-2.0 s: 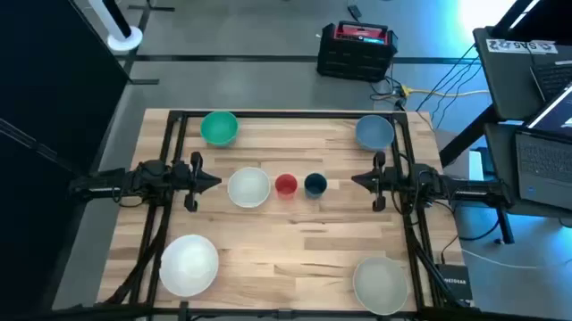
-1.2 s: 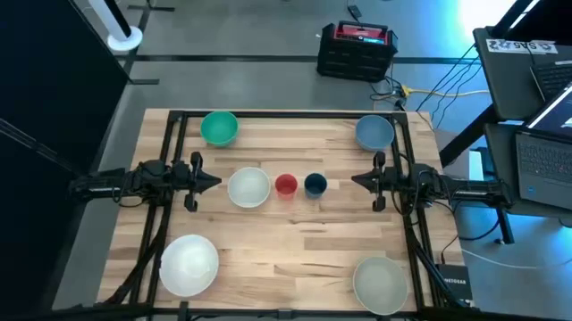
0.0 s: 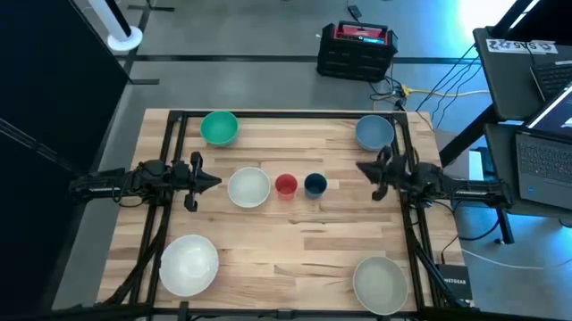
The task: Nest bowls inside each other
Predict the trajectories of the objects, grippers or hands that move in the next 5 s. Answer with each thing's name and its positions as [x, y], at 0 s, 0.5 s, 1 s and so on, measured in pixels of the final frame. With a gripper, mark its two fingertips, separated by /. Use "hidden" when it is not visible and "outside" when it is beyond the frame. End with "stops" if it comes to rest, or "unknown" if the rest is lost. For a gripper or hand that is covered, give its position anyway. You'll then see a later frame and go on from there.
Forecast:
red cup: [286, 185] [286, 185] [286, 185] [287, 185] [288, 185] [290, 185] [308, 162] [315, 181] [318, 184] [325, 182] [328, 182]
dark blue-grey cup: [316, 185] [316, 185] [316, 185] [316, 185] [316, 185] [316, 185] [316, 185] [316, 185] [318, 188] [324, 187] [327, 185]
robot's right gripper: [356, 163]/[356, 163] [327, 150]/[327, 150] [305, 167]/[306, 164] [289, 174]/[291, 167] [287, 179]/[289, 172] [290, 175]/[290, 175] [314, 151]/[314, 151] [318, 170]/[318, 170] [320, 177]/[320, 176] [328, 176]/[328, 176] [329, 177]/[330, 173]

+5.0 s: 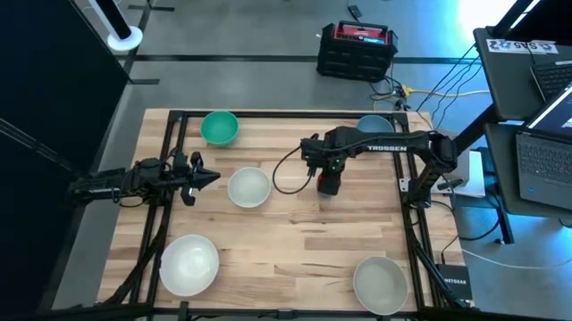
large white bowl: [189, 265] [189, 265] [189, 265] [189, 265] [189, 265] [189, 265] [189, 266] [193, 268] [213, 248] [237, 220] [255, 210]
robot's left gripper: [220, 176]/[220, 176] [218, 173]/[218, 173] [208, 189]/[207, 193] [200, 224]/[197, 230] [202, 232]/[199, 238] [203, 237]/[200, 243] [204, 242]/[203, 243] [208, 244]/[207, 244] [221, 219]/[221, 220] [245, 186]/[245, 187] [266, 191]/[265, 192]
robot's right gripper: [329, 177]/[330, 173] [313, 167]/[316, 156] [323, 171]/[325, 159] [341, 179]/[344, 168] [337, 183]/[340, 171] [339, 183]/[342, 172] [339, 183]/[342, 171] [339, 182]/[342, 171] [325, 191]/[327, 179] [317, 189]/[319, 178] [317, 189]/[320, 178]

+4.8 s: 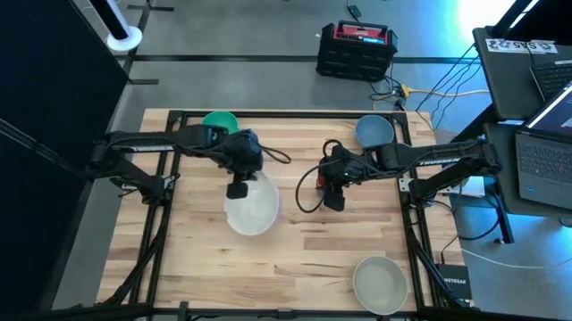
large white bowl: [251, 205] [262, 216] [272, 228] [276, 222] [276, 211] [277, 193] stops
small pale bowl: [248, 187] [248, 187] [248, 187] [247, 185] [243, 181] [237, 175] stops
robot's left gripper: [257, 178]/[257, 179] [275, 200]/[275, 200] [285, 205]/[284, 206] [287, 199]/[287, 200] [285, 189]/[285, 189] [284, 173]/[284, 174] [284, 170]/[284, 172] [281, 168]/[280, 171] [261, 164]/[260, 167] [239, 153]/[238, 156] [226, 150]/[226, 154]
robot's right gripper: [316, 188]/[319, 177] [319, 190]/[321, 178] [319, 190]/[322, 179] [319, 190]/[322, 179] [319, 190]/[322, 178] [319, 189]/[321, 178] [319, 189]/[322, 178] [319, 189]/[322, 177] [319, 188]/[322, 176] [333, 213]/[333, 201] [366, 250]/[364, 237]

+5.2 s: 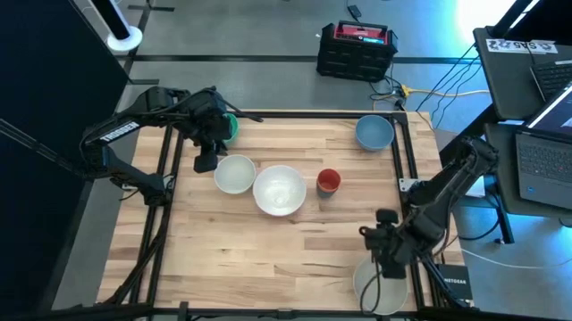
grey-beige bowl: [380, 285] [379, 288] [379, 292] [313, 218] [273, 177] [278, 188] stops
robot's left gripper: [226, 150]/[226, 153] [226, 150]/[226, 153] [226, 150]/[226, 153] [225, 150]/[225, 153] [217, 146]/[217, 149] [215, 141]/[214, 145] [215, 142]/[214, 146] [235, 155]/[234, 158] [238, 155]/[238, 157] [238, 153]/[237, 155] [239, 160]/[239, 160]
robot's right gripper: [376, 256]/[375, 243] [384, 267]/[384, 255] [378, 269]/[378, 269] [314, 198]/[314, 198] [280, 159]/[280, 159] [284, 170]/[284, 170] [287, 173]/[288, 165] [297, 155]/[300, 142] [303, 155]/[306, 141] [304, 160]/[306, 146] [307, 160]/[309, 147]

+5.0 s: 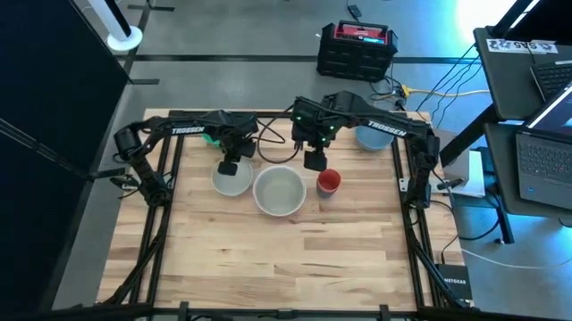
small pale bowl: [232, 177] [241, 172] [275, 183] [276, 190] stops
blue bowl: [374, 133] [374, 133] [374, 133] [374, 133] [374, 133] [374, 133] [374, 133] [374, 133] [344, 138] [313, 143] [287, 161]
robot's left gripper: [239, 160]/[239, 160] [255, 153]/[255, 153] [287, 164]/[287, 164] [288, 173]/[288, 173] [288, 171]/[286, 176] [267, 141]/[267, 150] [232, 109]/[234, 120] [220, 98]/[222, 109] [220, 96]/[222, 107] [219, 96]/[222, 107] [221, 103]/[223, 113]
robot's right gripper: [307, 160]/[309, 147] [329, 161]/[333, 148] [351, 185]/[356, 173] [355, 188]/[360, 175] [351, 183]/[356, 171] [341, 151]/[350, 141] [354, 133]/[365, 127] [356, 146]/[366, 141] [362, 150]/[363, 150] [326, 135]/[326, 135] [283, 183]/[283, 183]

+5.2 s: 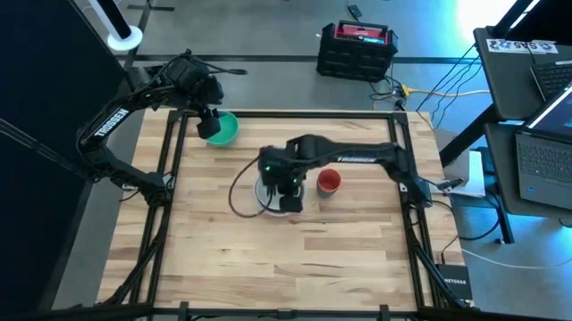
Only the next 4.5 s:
blue bowl: [280, 176] [278, 186] stops
green bowl: [219, 128] [219, 128] [219, 128] [219, 128] [219, 128] [219, 128] [232, 127] [254, 144] [276, 173] [283, 180]
robot's left gripper: [220, 104]/[223, 114] [220, 104]/[223, 114] [219, 106]/[222, 115] [217, 116]/[222, 124] [221, 136]/[225, 143] [225, 140]/[227, 147] [233, 141]/[233, 141] [251, 171]/[251, 171] [269, 196]/[269, 196] [275, 203]/[275, 203]
robot's right gripper: [283, 191]/[283, 191] [283, 198]/[283, 198] [283, 195]/[283, 189] [301, 151]/[307, 134] [317, 141]/[325, 125] [318, 140]/[327, 123] [326, 157]/[335, 141] [354, 208]/[362, 194] [360, 220]/[366, 206] [360, 220]/[366, 205]

